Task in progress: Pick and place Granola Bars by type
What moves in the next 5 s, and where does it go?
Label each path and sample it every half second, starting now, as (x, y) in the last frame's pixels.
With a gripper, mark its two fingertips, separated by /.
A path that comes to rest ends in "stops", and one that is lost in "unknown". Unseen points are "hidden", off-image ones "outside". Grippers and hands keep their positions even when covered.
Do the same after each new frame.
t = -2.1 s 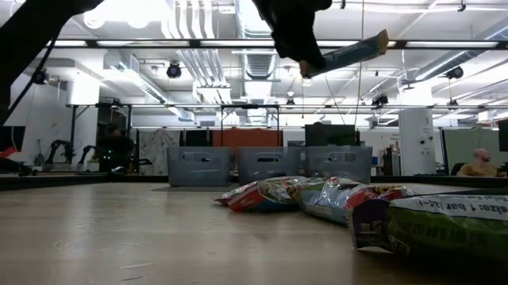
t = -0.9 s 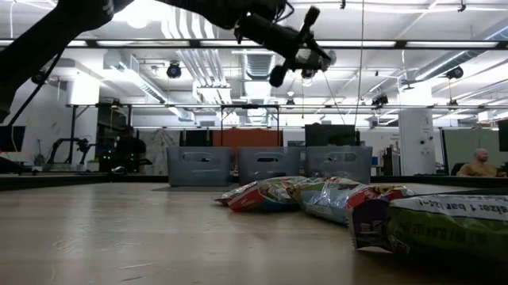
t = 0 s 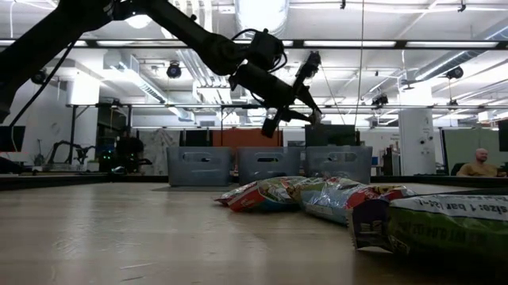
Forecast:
blue granola bar: (316, 118) (308, 127) (318, 110) (331, 105) (336, 113) (333, 124) (331, 134) (332, 138) (334, 153) (336, 163) (337, 164)
robot's left gripper: (316, 119)/(320, 113) (313, 124)/(317, 118) (323, 107)/(326, 100) (336, 101)/(339, 94) (337, 115)/(341, 109) (333, 122)/(337, 115) (330, 137)/(336, 128) (328, 142)/(337, 129) (326, 145)/(336, 132) (327, 140)/(336, 128) (331, 80)/(334, 75)

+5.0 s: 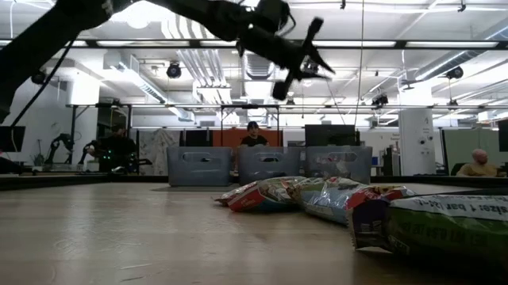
robot's left gripper: (331, 80)/(334, 75) (345, 1)/(345, 1) outside outside outside outside outside stops
robot's right gripper: outside outside outside outside outside outside outside/(374, 8) (359, 2)/(374, 29) (345, 3)/(367, 32) outside/(368, 0) outside

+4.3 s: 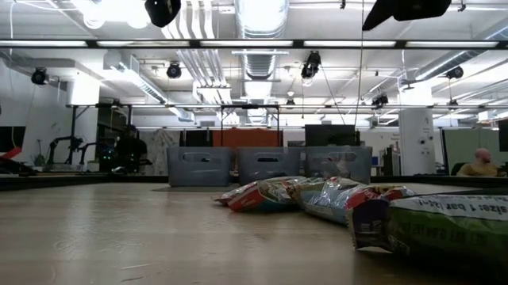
robot's left gripper: outside outside outside (204, 1)/(204, 1) stops
robot's right gripper: outside/(367, 30) outside outside outside outside outside/(475, 41) outside/(459, 59) (393, 64)/(412, 106) (340, 121)/(378, 135) (337, 134)/(380, 146) (330, 180)/(374, 188)

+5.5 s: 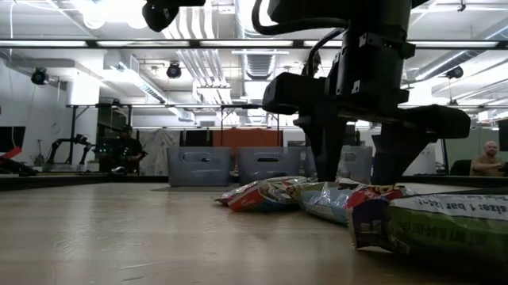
red and teal granola bar: (351, 192) (352, 192) (356, 191) (359, 184) (359, 157) (340, 105) (307, 88) (274, 72) (247, 67) (229, 78) (212, 90)
robot's left gripper: (205, 1)/(205, 1) (205, 1)/(205, 1) (205, 1)/(205, 1) (205, 1)/(205, 1) (205, 0)/(205, 0) outside outside outside (166, 2)/(166, 2) (168, 4)/(168, 4) (169, 6)/(169, 6)
robot's right gripper: (329, 196)/(373, 202) (334, 199)/(365, 203) (345, 206)/(360, 207) (346, 206)/(356, 207) (349, 162)/(357, 163) (331, 109)/(338, 112) (272, 84)/(278, 88) (246, 59)/(250, 63) (248, 66)/(251, 70) (230, 74)/(233, 78) (209, 85)/(211, 88)

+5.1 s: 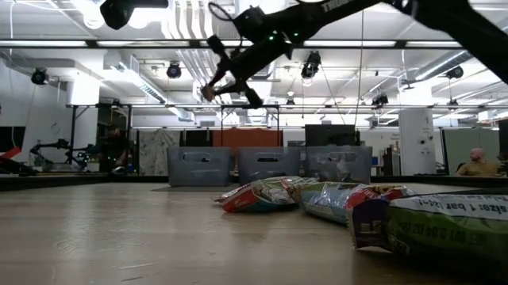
red and teal granola bar: (208, 93) (209, 121) (212, 127) (213, 145) (212, 169) stops
robot's left gripper: (169, 6)/(169, 6) (169, 8)/(169, 8) (169, 8)/(169, 8) (169, 8)/(169, 8) (169, 8)/(169, 8) (169, 8)/(169, 8) (170, 4)/(170, 4) outside outside outside (241, 24)/outside
robot's right gripper: (205, 90)/(208, 94) (207, 118)/(210, 121) (210, 128)/(214, 131) (209, 129)/(215, 133) (206, 127)/(216, 134) (208, 123)/(212, 126) (217, 77)/(217, 77) outside outside outside outside

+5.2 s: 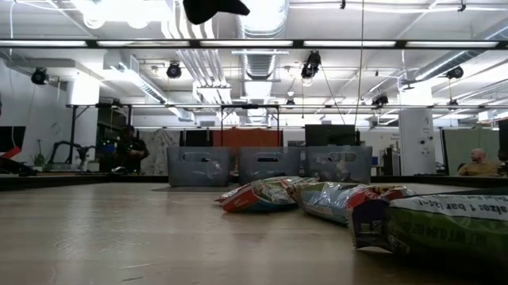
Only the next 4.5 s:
red and teal granola bar: (260, 196) (260, 196) (260, 196) (260, 196) (260, 196) (260, 196) (260, 196) (260, 196) (264, 193) (275, 186)
robot's left gripper: (247, 13)/outside outside (276, 6)/outside (272, 51)/(288, 26) (279, 70)/(302, 48) (266, 97)/(295, 79) (261, 134)/(291, 124) (261, 159)/(291, 156) (265, 175)/(296, 175) (268, 183)/(298, 183)

